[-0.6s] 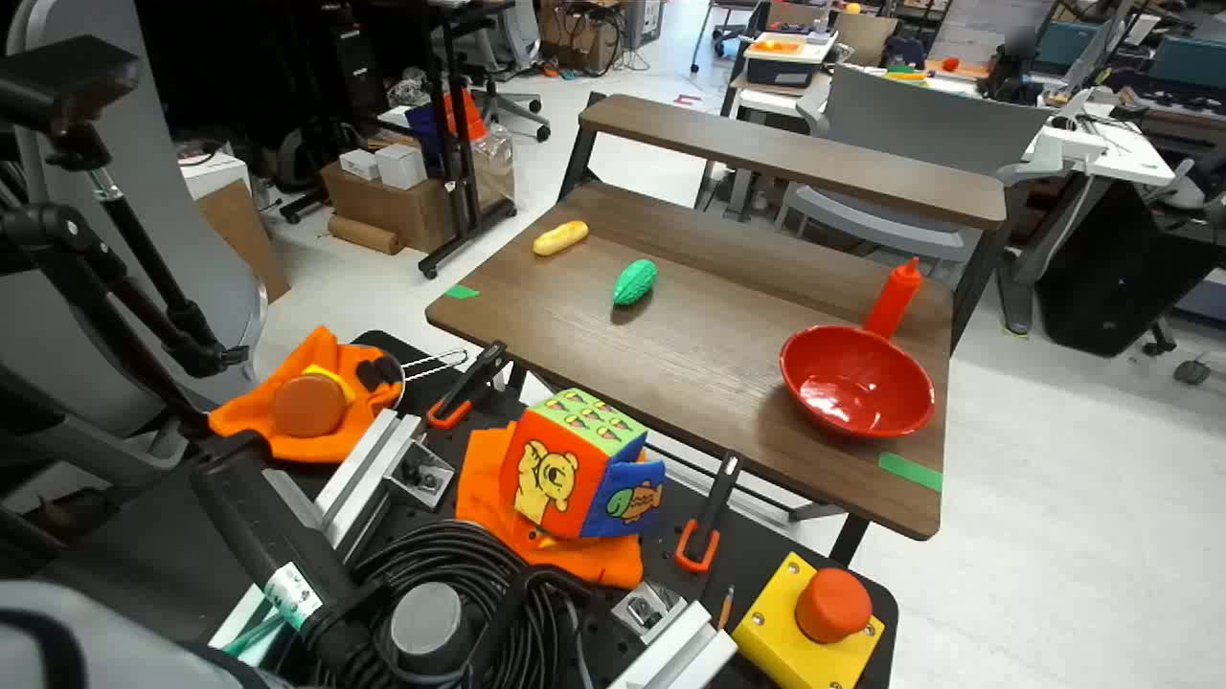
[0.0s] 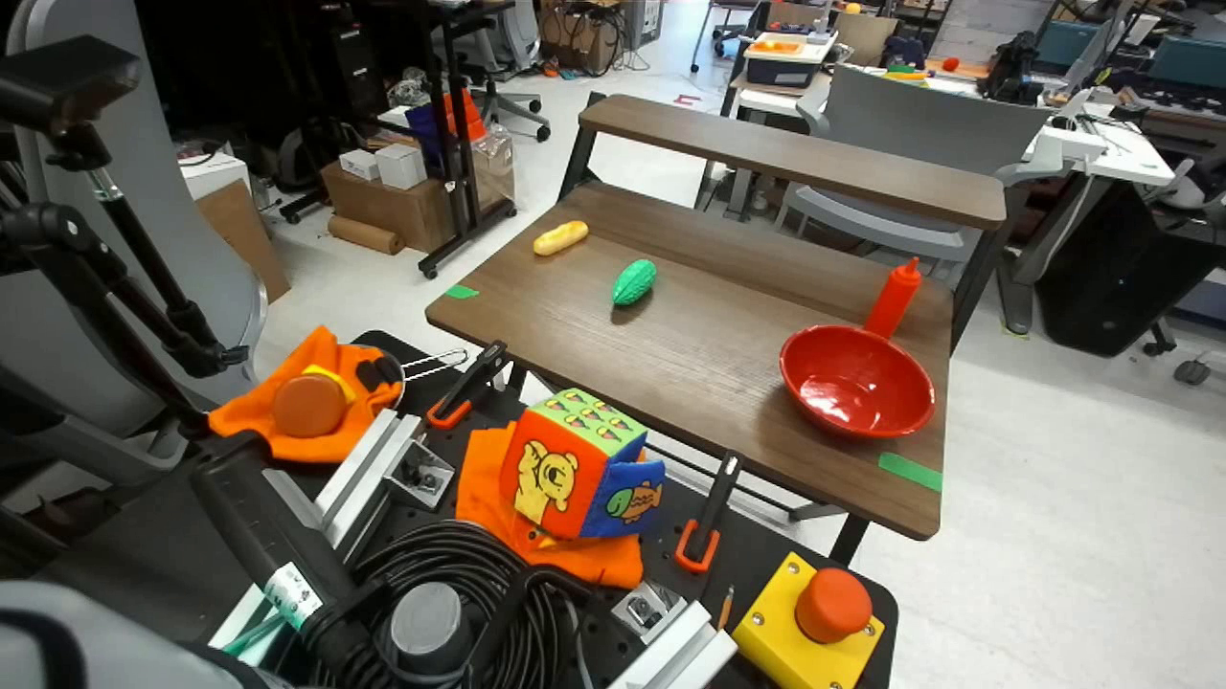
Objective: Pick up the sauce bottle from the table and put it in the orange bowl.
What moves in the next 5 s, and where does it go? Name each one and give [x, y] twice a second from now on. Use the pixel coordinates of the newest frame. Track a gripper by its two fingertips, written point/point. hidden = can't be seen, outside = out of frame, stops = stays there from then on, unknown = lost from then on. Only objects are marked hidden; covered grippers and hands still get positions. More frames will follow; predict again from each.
red sauce bottle: [893, 302] [893, 302] [893, 302] [893, 302] [893, 302] [893, 302] [893, 302] [898, 306] [923, 266] [966, 257] [889, 307]
gripper: outside outside [1012, 98]/[906, 55] [971, 202]/[890, 164] [977, 253]/[899, 221] [966, 289]/[891, 261] [947, 308]/[877, 281] [917, 313]/[884, 301] [940, 273]/[909, 264] [990, 260]/[951, 251] [907, 315]/[872, 305]

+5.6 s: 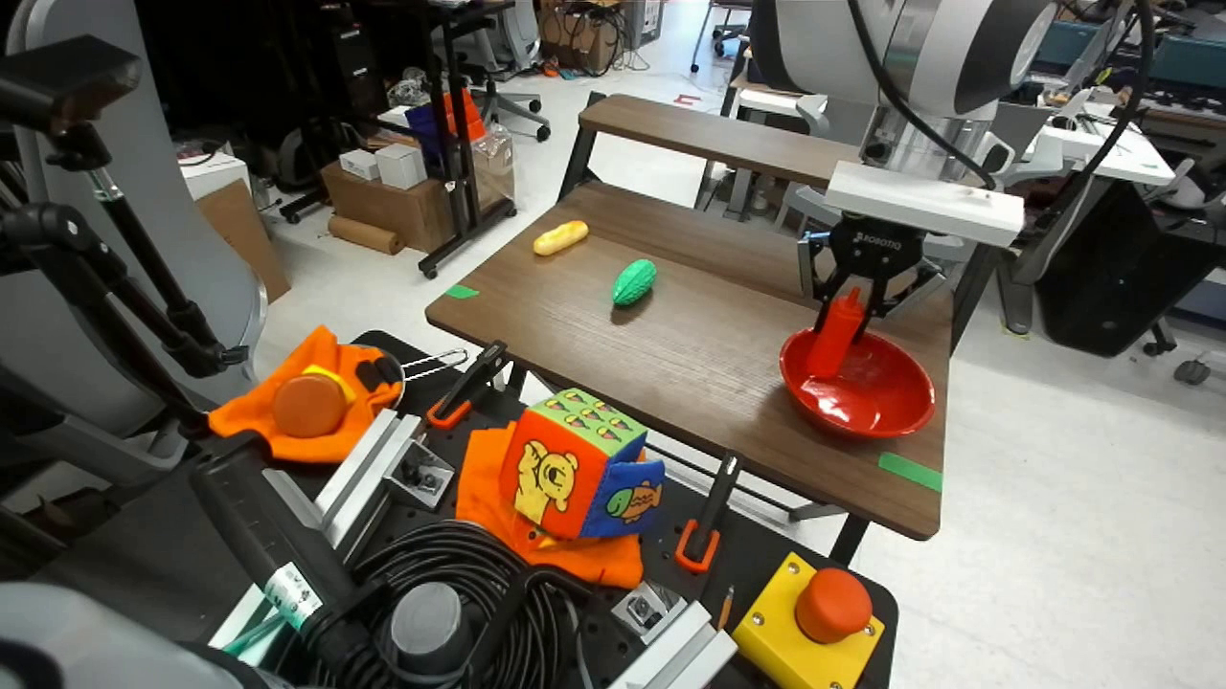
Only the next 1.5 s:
red sauce bottle: [837, 335] [849, 356] [851, 370] [850, 373]
gripper: [852, 340]/[820, 331] [865, 359]/[831, 350] [882, 373]/[837, 361] [932, 347]/[841, 323]

